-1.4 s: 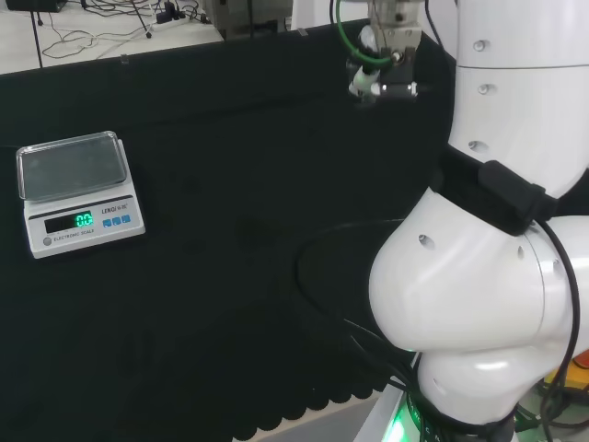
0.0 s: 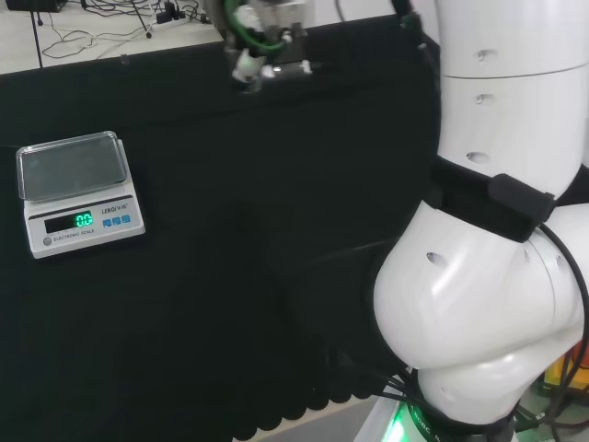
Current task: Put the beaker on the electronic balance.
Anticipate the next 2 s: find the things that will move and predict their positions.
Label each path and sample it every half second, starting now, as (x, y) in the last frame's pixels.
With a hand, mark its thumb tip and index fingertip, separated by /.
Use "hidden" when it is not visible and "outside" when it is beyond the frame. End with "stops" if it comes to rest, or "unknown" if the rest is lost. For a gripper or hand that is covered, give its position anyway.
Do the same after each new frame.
clear glass beaker: (245, 66) (152, 97) (83, 130) (75, 152) (79, 157)
robot hand: (240, 86)/(232, 47) (148, 117)/(136, 76) (78, 148)/(64, 107) (72, 168)/(58, 127) (77, 173)/(63, 132)

